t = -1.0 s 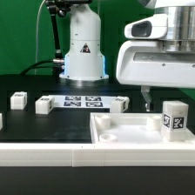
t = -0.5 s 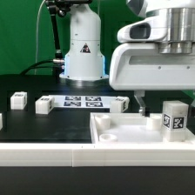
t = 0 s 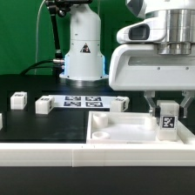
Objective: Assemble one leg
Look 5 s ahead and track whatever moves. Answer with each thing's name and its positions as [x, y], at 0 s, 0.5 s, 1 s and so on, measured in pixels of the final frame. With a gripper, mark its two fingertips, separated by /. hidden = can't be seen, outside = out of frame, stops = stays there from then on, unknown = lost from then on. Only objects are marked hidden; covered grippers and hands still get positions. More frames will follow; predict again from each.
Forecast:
white table leg with marker tags: [168, 121] [167, 121] [166, 121] [170, 121] [172, 121] [172, 121] [172, 121] [172, 121] [171, 121] [169, 121] [165, 121]
white square tabletop: [133, 131] [133, 131] [133, 131] [136, 131] [138, 131] [137, 131] [137, 131] [137, 131] [136, 131] [134, 131] [131, 130]
gripper: [158, 116]/[177, 116] [158, 116]/[176, 117] [158, 116]/[175, 117] [163, 115]/[176, 117] [167, 115]/[174, 118] [163, 115]/[178, 118] [156, 113]/[191, 115] [156, 111]/outside [154, 112]/[193, 112] [164, 112]/[182, 112] [155, 111]/[172, 113]

